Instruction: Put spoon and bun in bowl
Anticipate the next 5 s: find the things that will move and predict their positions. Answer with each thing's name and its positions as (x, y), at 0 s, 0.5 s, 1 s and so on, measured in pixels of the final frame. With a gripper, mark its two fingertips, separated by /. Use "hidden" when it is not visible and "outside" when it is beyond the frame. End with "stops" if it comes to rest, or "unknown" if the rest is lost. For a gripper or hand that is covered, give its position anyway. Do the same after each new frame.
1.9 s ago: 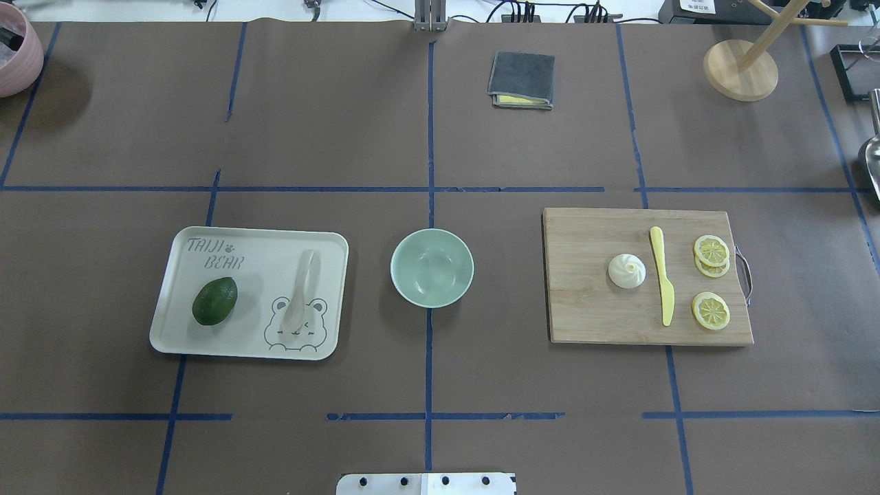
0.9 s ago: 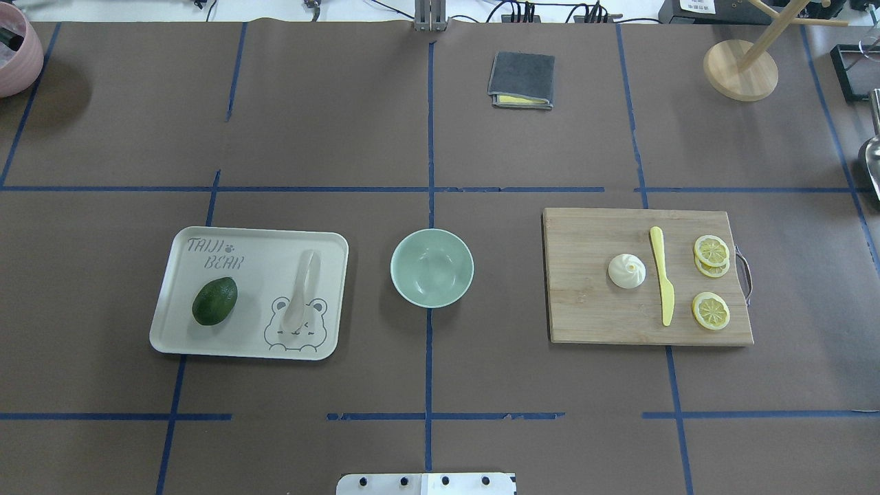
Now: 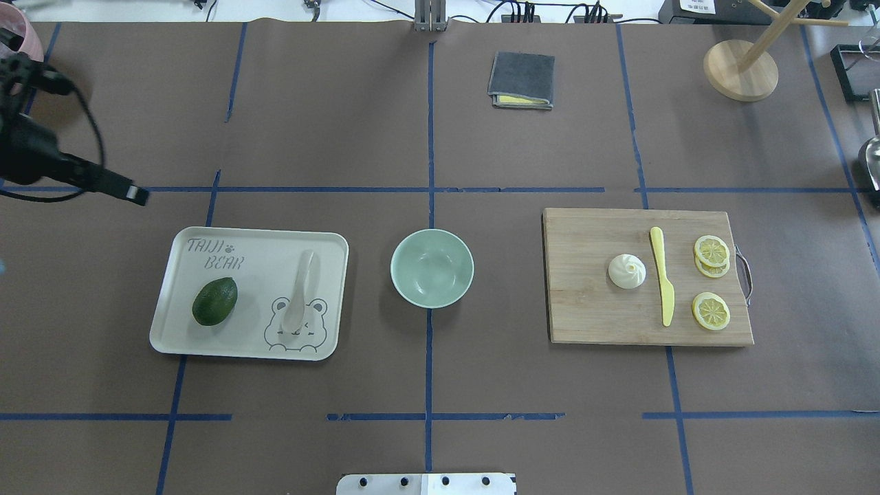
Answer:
white soup spoon: (300, 293) (300, 293) (300, 293) (300, 293) (298, 295) (296, 298) (335, 286) (384, 271) (433, 256) stops
robot's left gripper: (104, 186)/(144, 200) (244, 223)/(290, 235) (273, 256)/(315, 268) (280, 267)/(316, 277) (293, 275)/(316, 282) (306, 278)/(309, 279) (326, 261)/(329, 261) (395, 222)/(399, 222) (428, 213)/(435, 213) (389, 199)/(437, 197) (339, 176)/(390, 177)
robot's right gripper: (874, 200)/outside (868, 207)/outside (870, 212)/outside (868, 211)/outside (867, 210)/outside (864, 211)/outside (861, 210)/outside (861, 209)/outside (853, 205)/outside (771, 187)/(817, 191) (633, 228)/(684, 232)

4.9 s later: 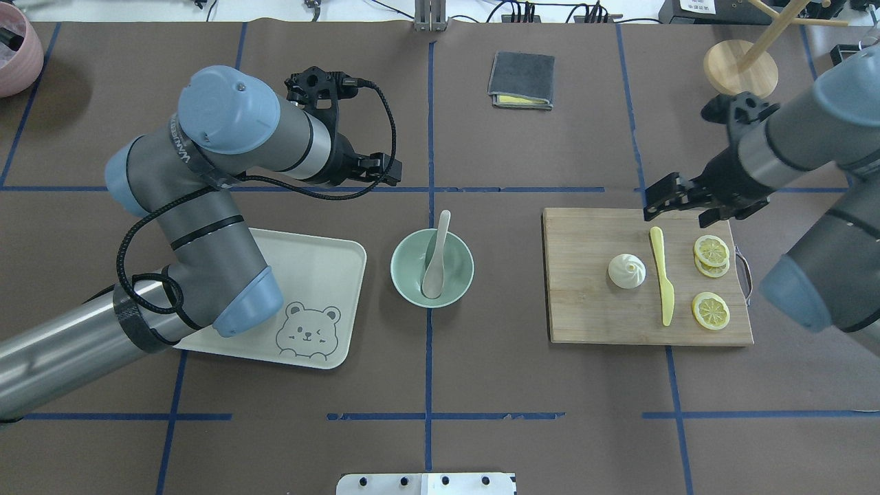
white bun: (627, 271) (627, 271) (627, 271) (624, 271) (599, 264) (526, 248) (467, 257) (411, 265) stops
robot's left gripper: (344, 177)/(394, 179) (336, 174)/(387, 176) (336, 175)/(387, 177) (336, 175)/(387, 177) (335, 172)/(386, 174) (293, 164)/(345, 165) (264, 146)/(318, 145) (242, 144)/(295, 147) (137, 116)/(190, 134) outside/(17, 105) outside
robot's right gripper: (650, 215)/(701, 221) (606, 262)/(657, 263) (603, 269)/(650, 269) (607, 270)/(639, 270) (601, 262)/(607, 263) (511, 237)/(520, 240) (429, 246)/(443, 253) (417, 239)/(462, 260) (563, 180)/(614, 200) (780, 145)/(835, 150) outside

